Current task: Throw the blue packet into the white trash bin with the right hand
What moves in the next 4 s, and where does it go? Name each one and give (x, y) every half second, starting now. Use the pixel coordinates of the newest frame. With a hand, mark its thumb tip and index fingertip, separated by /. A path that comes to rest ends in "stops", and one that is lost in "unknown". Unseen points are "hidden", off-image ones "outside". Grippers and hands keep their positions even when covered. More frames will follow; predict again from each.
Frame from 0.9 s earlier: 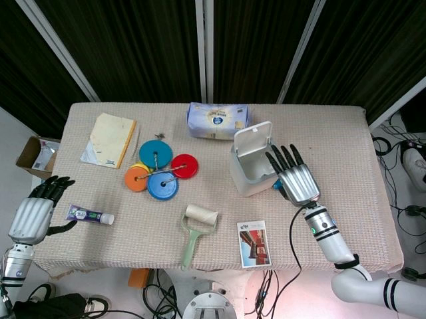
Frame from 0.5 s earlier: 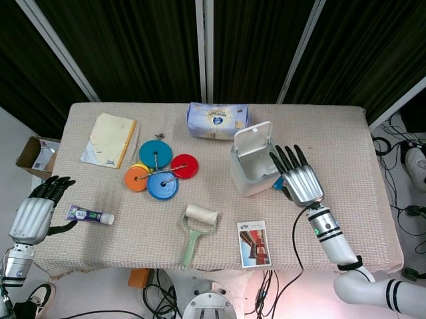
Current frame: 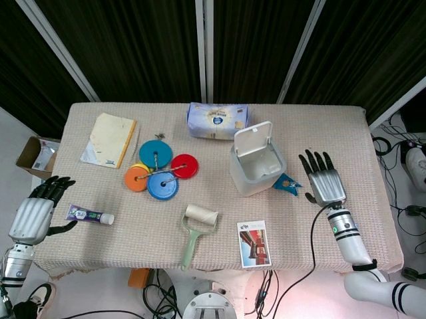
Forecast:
blue packet: (286, 184) (286, 184) (287, 185) (293, 189) (296, 178) (284, 165) (265, 164) (252, 169) (252, 169)
right robot hand: (306, 193)/(300, 155) (295, 197)/(289, 161) (289, 194)/(285, 172) (294, 193)/(290, 179) (298, 181)/(295, 168) (285, 169)/(282, 153) (263, 165)/(255, 134) (276, 180)/(270, 137) (325, 212)/(328, 169)

